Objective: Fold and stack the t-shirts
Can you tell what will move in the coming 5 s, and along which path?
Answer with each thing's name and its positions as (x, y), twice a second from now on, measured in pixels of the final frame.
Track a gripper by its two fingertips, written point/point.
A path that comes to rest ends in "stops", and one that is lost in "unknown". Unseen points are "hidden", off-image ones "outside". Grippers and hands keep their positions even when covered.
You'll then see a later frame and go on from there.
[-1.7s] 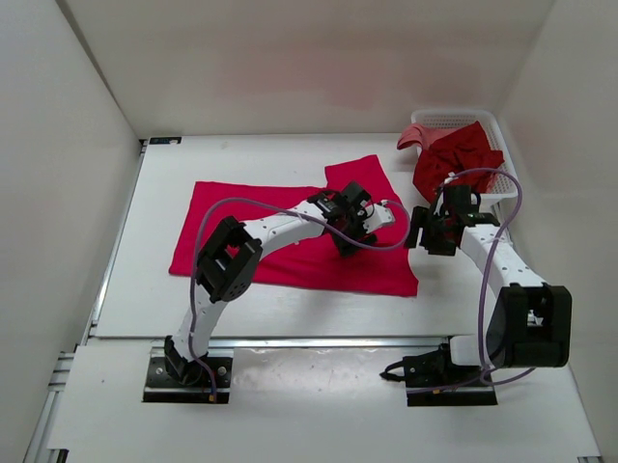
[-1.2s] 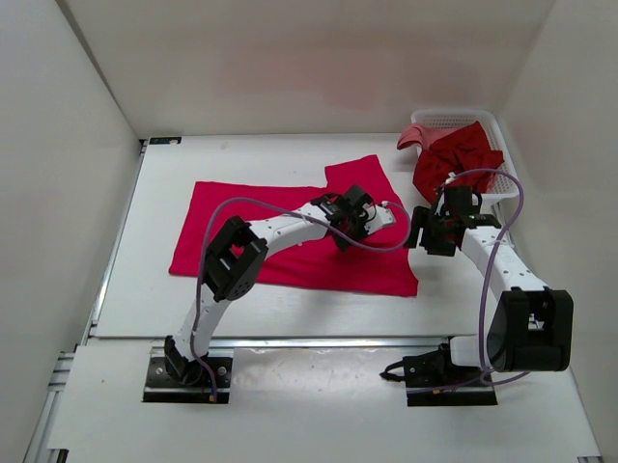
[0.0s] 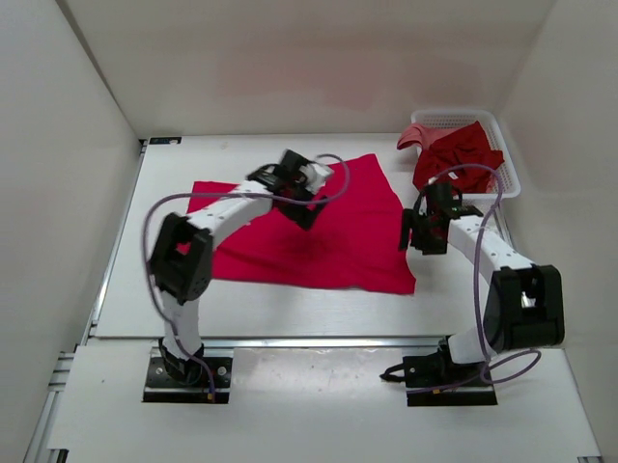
crimson t-shirt: (297, 232) (297, 232) (296, 237) (293, 242) (291, 248) (291, 248) (291, 248) (290, 248) (288, 248) (287, 248) (284, 253)
left gripper: (307, 231)/(325, 202) (207, 259)/(187, 258) (182, 274)/(160, 277) (179, 285)/(164, 286) (175, 296)/(169, 295) (171, 235)/(151, 234) (182, 205)/(155, 206) (192, 210)/(171, 210) (187, 210)/(174, 210) (182, 210)/(177, 210) (180, 220)/(175, 220)
right gripper: (402, 251)/(425, 255) (395, 283)/(419, 291) (399, 291)/(418, 299) (405, 292)/(420, 299) (411, 293)/(421, 299) (372, 205)/(393, 209) (343, 162)/(368, 163) (337, 168)/(358, 167) (344, 175)/(356, 174) (351, 181)/(356, 180) (363, 184)/(368, 183)

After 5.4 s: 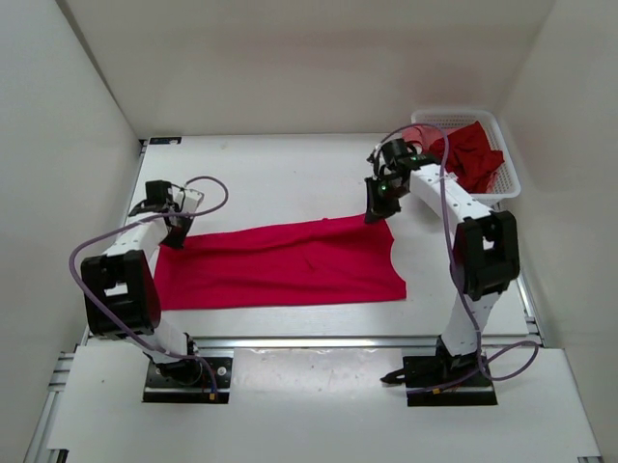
crimson t-shirt: (281, 265) (276, 267) (275, 257) (278, 266) (278, 267) (278, 267) (278, 267) (278, 267) (276, 267) (264, 264) (262, 245)
left gripper: (180, 249)/(174, 248) (178, 231)/(173, 231) (180, 218)/(175, 218) (180, 252)/(175, 252) (173, 259)/(162, 258) (165, 265)/(149, 263) (158, 269)/(137, 266) (160, 255)/(139, 252) (160, 247)/(143, 245) (155, 258)/(149, 260) (161, 273)/(155, 273)
right gripper: (366, 223)/(371, 222) (364, 238)/(369, 237) (364, 202)/(369, 203) (363, 239)/(368, 239) (363, 238)/(373, 237) (362, 235)/(378, 233) (363, 235)/(385, 233) (374, 266)/(396, 268) (384, 288)/(402, 291) (382, 251)/(387, 250) (375, 195)/(380, 194)

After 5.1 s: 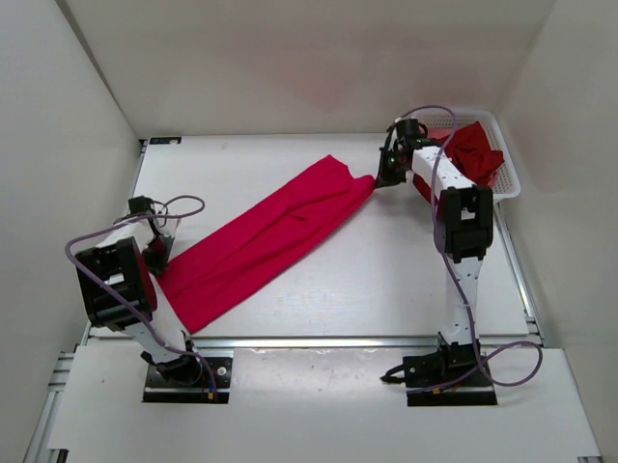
crimson t-shirt: (263, 242) (271, 237) (269, 238) (268, 238) (268, 238) (268, 238) (268, 238) (268, 238) (269, 238) (278, 241) (286, 243)
left gripper: (162, 275)/(156, 275) (185, 286)/(177, 285) (174, 284)/(153, 283) (172, 280)/(148, 282) (179, 278)/(155, 277) (183, 278)/(159, 275) (183, 278)/(159, 275) (185, 278)/(161, 274) (187, 278)/(163, 273) (192, 279)/(171, 272) (198, 280)/(178, 271)
right gripper: (375, 187)/(380, 186) (347, 179)/(368, 181) (319, 257)/(336, 251) (273, 296)/(294, 290) (253, 297)/(289, 293) (248, 296)/(279, 298) (254, 294)/(275, 298) (248, 293)/(273, 297) (246, 296)/(277, 300) (268, 301)/(288, 302) (291, 305)/(298, 304)

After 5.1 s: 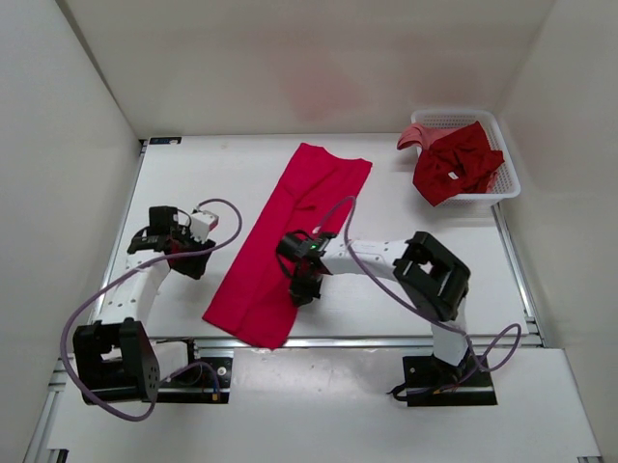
crimson t-shirt: (288, 243) (307, 243) (316, 242) stops
left gripper: (199, 280)/(180, 271) (222, 275)/(205, 270) (256, 263)/(239, 267) (297, 261)/(277, 263) (311, 248)/(297, 250) (320, 248)/(308, 250) (327, 253)/(316, 255) (333, 258)/(323, 259) (329, 255)/(321, 255) (325, 251)/(319, 251) (320, 250)/(315, 250)
right gripper: (295, 306)/(300, 305) (335, 297)/(345, 299) (362, 296)/(380, 301) (358, 316)/(373, 321) (358, 309)/(372, 314) (361, 309)/(374, 315) (365, 311)/(378, 318) (369, 314)/(382, 321) (371, 316)/(383, 324) (372, 318)/(384, 326) (358, 319)/(371, 326)

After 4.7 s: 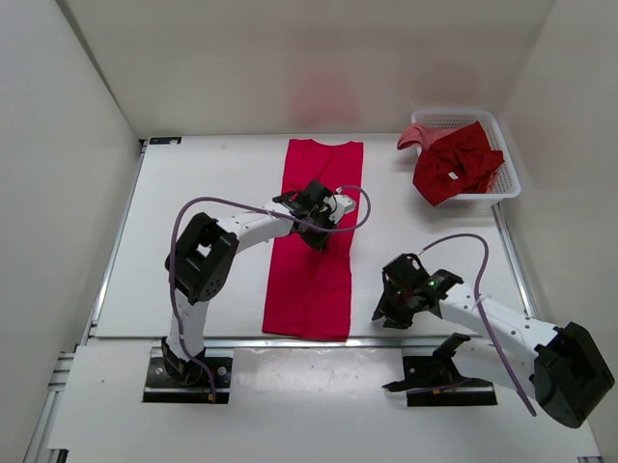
left gripper: (323, 250)/(319, 250) (318, 250)/(313, 250) (314, 250)/(309, 250) (315, 250)/(308, 248) (322, 262)/(305, 253) (290, 271)/(272, 266) (277, 301)/(258, 302) (284, 314)/(264, 316) (286, 326)/(266, 326) (282, 334)/(269, 332) (282, 322)/(277, 320)
right gripper: (373, 319)/(384, 327) (350, 319)/(363, 325) (334, 319)/(347, 323) (348, 323)/(353, 324) (358, 328)/(364, 330) (361, 325)/(371, 329) (363, 324)/(376, 329) (362, 325)/(376, 330) (362, 327)/(376, 331) (361, 330)/(374, 334) (357, 319)/(369, 321)

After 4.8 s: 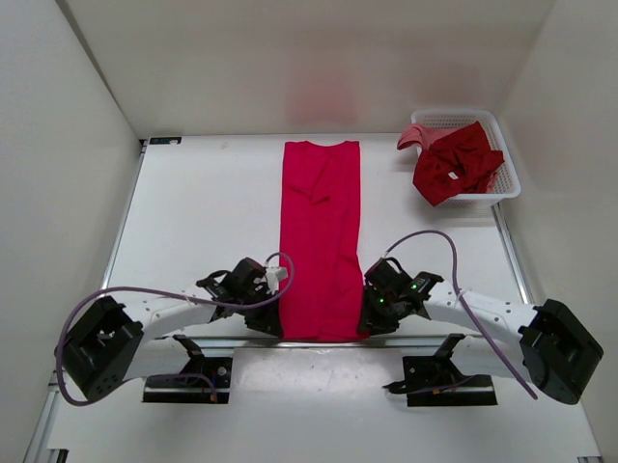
crimson t-shirt: (322, 242) (321, 227) (321, 213) (320, 209) (320, 207) (320, 207) (320, 207) (320, 207) (320, 207) (320, 207) (315, 225)
left gripper: (282, 337)/(276, 335) (283, 288)/(278, 287) (284, 244)/(279, 243) (280, 230)/(275, 229) (283, 220)/(276, 219) (281, 214)/(270, 218) (283, 267)/(267, 263) (285, 268)/(269, 265) (284, 268)/(273, 268) (282, 268)/(276, 267) (274, 289)/(270, 287)
right gripper: (358, 332)/(371, 335) (356, 290)/(365, 292) (353, 250)/(359, 250) (352, 229)/(357, 230) (350, 224)/(359, 226) (341, 236)/(353, 234) (349, 261)/(367, 265) (347, 265)/(365, 272) (344, 265)/(360, 272) (349, 269)/(356, 271) (352, 283)/(356, 284)

